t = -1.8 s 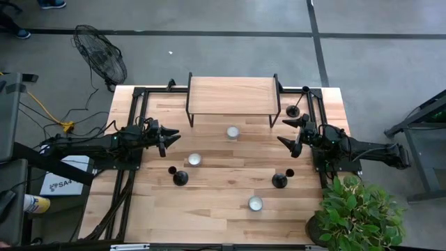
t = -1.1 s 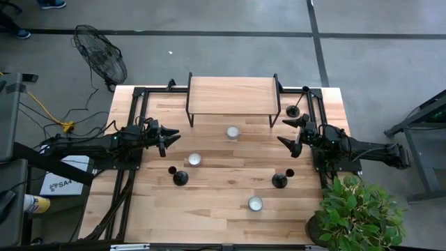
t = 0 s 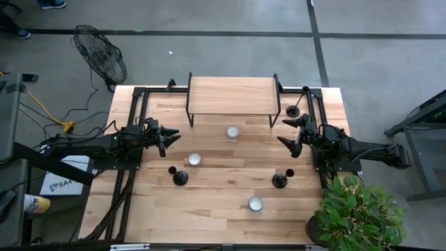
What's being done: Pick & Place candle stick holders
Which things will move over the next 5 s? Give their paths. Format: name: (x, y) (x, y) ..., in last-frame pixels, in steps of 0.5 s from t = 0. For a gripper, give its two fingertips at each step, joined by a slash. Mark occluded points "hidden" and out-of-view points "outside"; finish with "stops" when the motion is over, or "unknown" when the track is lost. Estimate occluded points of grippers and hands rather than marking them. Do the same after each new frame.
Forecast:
robot's right gripper: (278, 136)/(282, 121) (280, 126)/(289, 113) (292, 110)/(306, 104) (297, 107)/(314, 103) (296, 108)/(312, 103) (296, 108)/(312, 102) (300, 104)/(317, 101) (300, 103)/(317, 99) (295, 105)/(312, 101) (293, 103)/(310, 99) (293, 99)/(310, 96)

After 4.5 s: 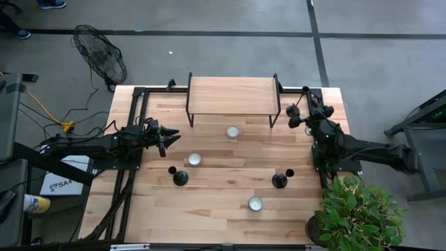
tall black candlestick holder: (297, 103) (297, 103) (297, 103) (297, 103) (297, 103) (297, 103) (297, 103) (296, 102) (296, 97) (299, 84) (293, 73)
robot's right gripper: (293, 103)/(310, 99) (293, 99)/(310, 96) (296, 94)/(312, 91) (295, 90)/(309, 88) (296, 89)/(308, 87) (297, 89)/(307, 87) (298, 88)/(305, 87) (298, 88)/(303, 87) (294, 83)/(299, 81) (300, 66)/(306, 64) (292, 56)/(297, 53)

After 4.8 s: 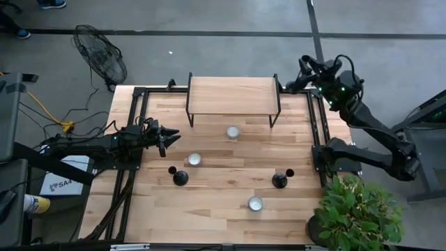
tall black candlestick holder: (298, 75) (286, 68) (287, 63) (268, 64) (261, 66) (261, 68) (262, 69) (263, 71) (264, 71) stops
robot's right gripper: (299, 59)/(305, 56) (287, 50)/(292, 47) (290, 45)/(295, 41) (266, 48)/(271, 43) (256, 46)/(262, 43) (258, 49)/(264, 47) (258, 51)/(264, 49) (255, 52)/(261, 50) (254, 53)/(260, 50) (253, 57)/(261, 53) (262, 54)/(271, 50)

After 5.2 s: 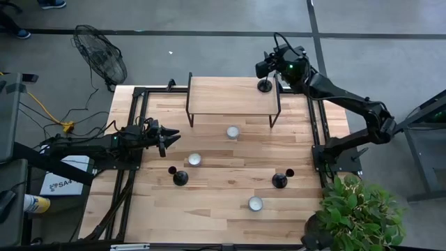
robot's right gripper: (264, 53)/(273, 49) (264, 54)/(274, 49) (267, 55)/(279, 49) (273, 62)/(285, 56) (275, 75)/(286, 67) (273, 89)/(282, 79) (272, 99)/(281, 89) (272, 111)/(279, 100) (275, 123)/(281, 112) (279, 134)/(284, 123) (282, 149)/(287, 138)

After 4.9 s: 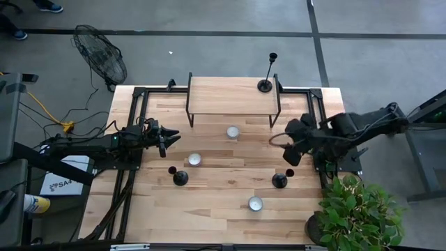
black candlestick holder: (282, 178) (282, 178) (282, 178) (282, 178) (282, 178) (282, 178) (282, 178) (283, 179) (279, 172) (271, 153) (262, 133)
robot's right gripper: (280, 146)/(286, 135) (288, 164)/(293, 152) (293, 177)/(298, 165) (291, 183)/(295, 171) (287, 179)/(292, 168) (284, 176)/(290, 165) (285, 174)/(289, 166) (285, 173)/(288, 167) (285, 171)/(288, 164) (273, 160)/(275, 153) (268, 132)/(269, 125)

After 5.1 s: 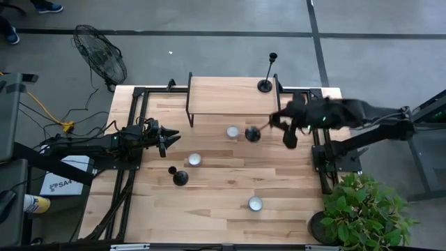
black candlestick holder: (260, 130) (263, 102) (265, 96) (267, 92) (269, 89) (268, 88) (266, 87) (262, 86) (259, 86) stops
robot's right gripper: (269, 122)/(271, 115) (265, 93)/(268, 87) (260, 91)/(264, 86) (265, 85)/(270, 80) (268, 81)/(273, 77) (266, 82)/(271, 77) (265, 80)/(270, 76) (259, 80)/(264, 76) (254, 81)/(259, 77) (255, 78)/(260, 74) (257, 77)/(262, 73)

